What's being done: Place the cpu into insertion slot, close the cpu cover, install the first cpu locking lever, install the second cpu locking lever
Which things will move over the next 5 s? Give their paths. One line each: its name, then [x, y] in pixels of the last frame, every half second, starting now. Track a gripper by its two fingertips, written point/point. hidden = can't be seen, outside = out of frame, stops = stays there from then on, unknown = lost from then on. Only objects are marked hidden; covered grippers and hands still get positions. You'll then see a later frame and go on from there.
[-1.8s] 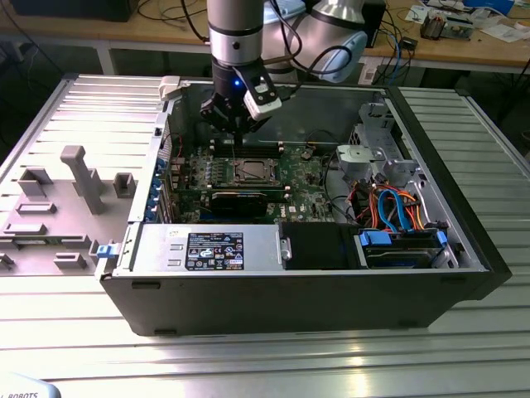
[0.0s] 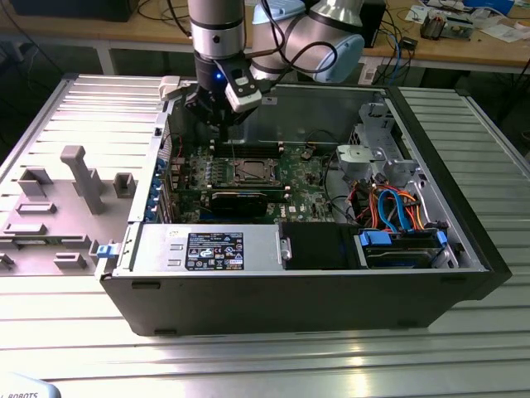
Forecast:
thin metal CPU locking lever: [234, 148] [234, 148] [234, 148] [234, 148] [234, 148] [243, 149] [250, 150] stops
gripper: [224, 140]/[224, 140] [227, 139]/[227, 139] [228, 139]/[228, 139] [228, 139]/[228, 139] [228, 139]/[228, 139] [232, 139]/[231, 139] [236, 140]/[235, 140] stops

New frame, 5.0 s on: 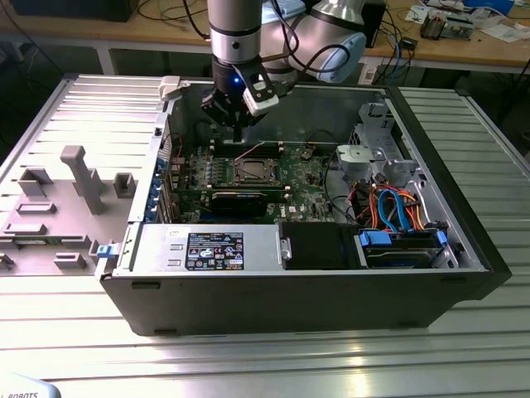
gripper: [238, 140]/[238, 140] [242, 143]/[242, 143] [245, 146]/[245, 146] [246, 147]/[246, 147] [249, 147]/[249, 147] [251, 147]/[251, 147] [252, 147]/[252, 147] [254, 149]/[254, 149] [257, 151]/[257, 151] [258, 153]/[258, 153] [261, 155]/[261, 155]

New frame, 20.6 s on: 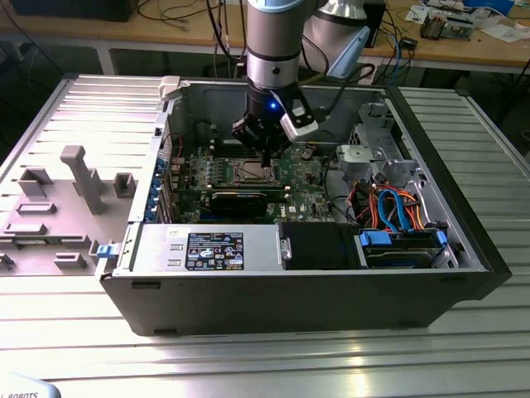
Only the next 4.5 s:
gripper: [266, 164]/[266, 164] [265, 165]/[265, 165] [265, 166]/[265, 166] [265, 165]/[265, 166] [265, 168]/[265, 168] [265, 173]/[265, 173] [260, 173]/[260, 173] [255, 174]/[255, 174] [249, 175]/[248, 175] [245, 177]/[245, 177]

